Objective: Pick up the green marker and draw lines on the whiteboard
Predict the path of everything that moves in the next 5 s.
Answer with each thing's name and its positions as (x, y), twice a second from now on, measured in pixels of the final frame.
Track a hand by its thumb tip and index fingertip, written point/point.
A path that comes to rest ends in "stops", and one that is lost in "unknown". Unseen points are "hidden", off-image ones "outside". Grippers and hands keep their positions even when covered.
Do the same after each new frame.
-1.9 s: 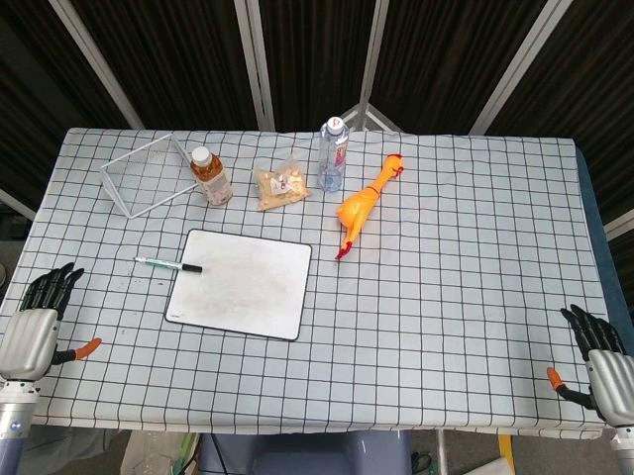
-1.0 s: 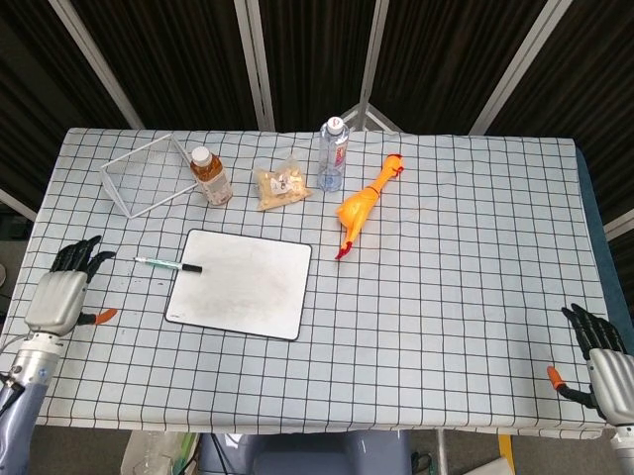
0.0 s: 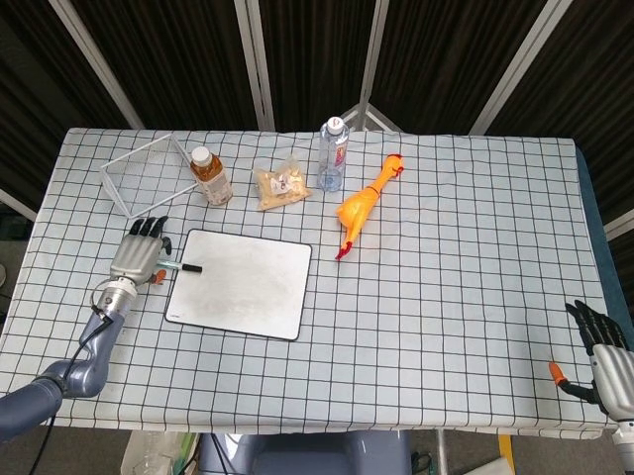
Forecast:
green marker with black cap: (168, 264) (169, 263) (191, 246) (240, 256) (261, 269) (259, 271) (255, 266) (232, 243) (240, 235) (264, 247) (278, 256)
left robot hand: (163, 272)/(168, 252) (174, 269)/(176, 256) (201, 251)/(199, 241) (245, 261)/(242, 249) (265, 274)/(263, 263) (263, 275)/(261, 265) (260, 270)/(258, 260) (236, 247)/(234, 238) (244, 240)/(241, 230) (268, 253)/(265, 243) (282, 261)/(278, 250)

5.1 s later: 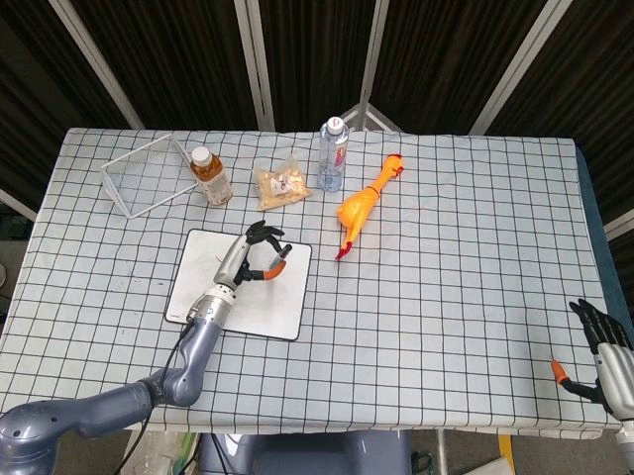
green marker with black cap: (280, 257) (281, 260) (274, 264) (263, 268) (236, 275) (212, 280) (189, 252) (171, 247) (163, 264) (165, 273) (165, 276)
left robot hand: (284, 262)/(280, 251) (286, 264)/(282, 253) (279, 268)/(275, 257) (268, 272)/(266, 262) (242, 279)/(238, 268) (217, 284)/(213, 273) (195, 257)/(191, 246) (178, 252)/(175, 241) (166, 269)/(165, 258) (161, 281)/(160, 260) (149, 295)/(140, 244)

